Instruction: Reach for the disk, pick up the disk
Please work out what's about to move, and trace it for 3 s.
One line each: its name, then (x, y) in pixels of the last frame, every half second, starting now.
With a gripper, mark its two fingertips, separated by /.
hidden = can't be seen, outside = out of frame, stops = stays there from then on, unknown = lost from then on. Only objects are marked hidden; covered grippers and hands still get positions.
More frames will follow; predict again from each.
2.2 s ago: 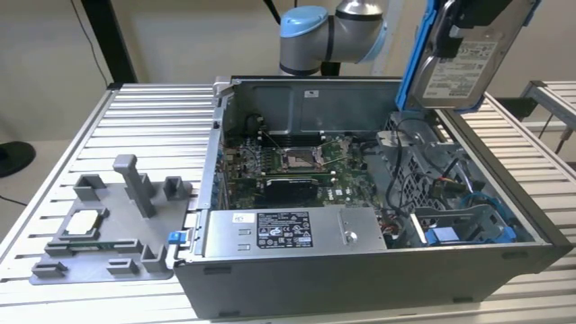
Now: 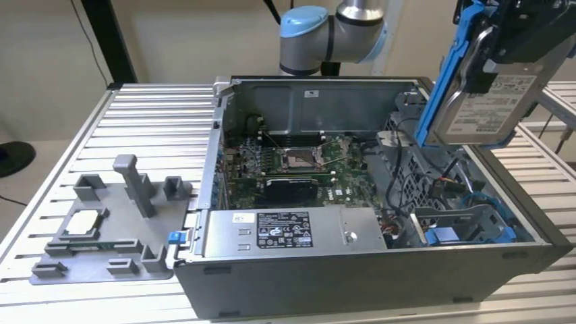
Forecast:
hard disk in blue caddy: (494, 76) (500, 85) (505, 94) (510, 102) (513, 107) (517, 113) (519, 119)
robot gripper: (475, 93)/(470, 85) (482, 103)/(476, 94) (489, 113)/(482, 104) (495, 122)/(488, 113) (498, 128)/(491, 119) (502, 135)/(494, 125) (505, 140)/(497, 131)

